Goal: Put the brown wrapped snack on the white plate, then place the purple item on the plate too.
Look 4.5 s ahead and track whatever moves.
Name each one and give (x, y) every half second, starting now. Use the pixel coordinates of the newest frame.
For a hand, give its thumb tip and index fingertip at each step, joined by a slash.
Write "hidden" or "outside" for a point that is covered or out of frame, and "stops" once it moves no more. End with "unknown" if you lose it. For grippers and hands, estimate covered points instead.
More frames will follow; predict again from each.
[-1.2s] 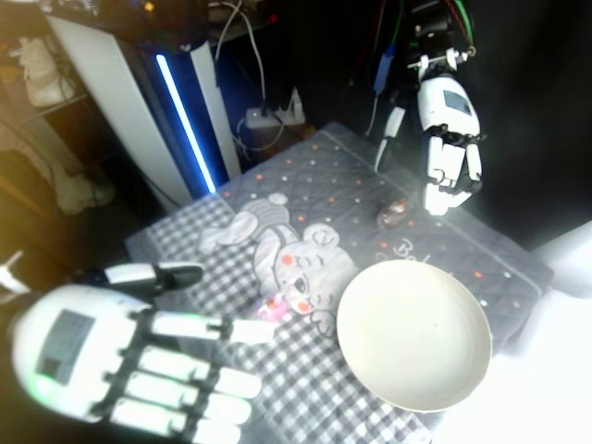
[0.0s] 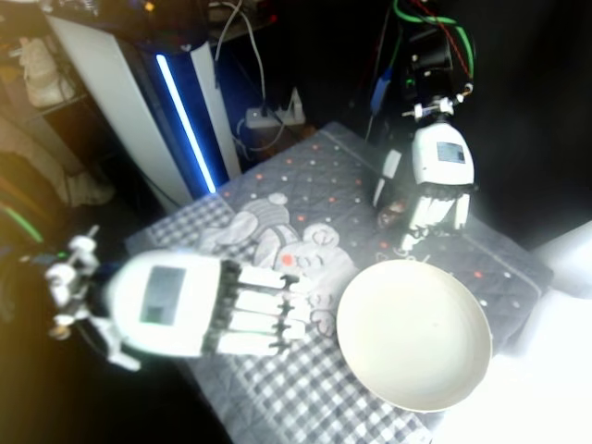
brown wrapped snack: (393, 214) (405, 226) (414, 273) (414, 299) (413, 300) (413, 300) (413, 300) (411, 297) stops
left robot hand: (239, 269)/(311, 286) (240, 269)/(308, 290) (247, 264)/(307, 286) (254, 256)/(311, 279) (259, 265)/(307, 283) (263, 285)/(293, 295) (333, 293)/(366, 298) (363, 278)/(467, 305) (302, 226)/(406, 241) (206, 186)/(254, 160)
right robot hand: (375, 206)/(401, 253) (390, 225)/(401, 245) (393, 244)/(433, 288) (387, 221)/(445, 273) (383, 184)/(444, 224) (382, 154)/(452, 185) (383, 154)/(450, 183) (380, 157)/(448, 187) (371, 137)/(444, 151) (372, 75)/(452, 116)

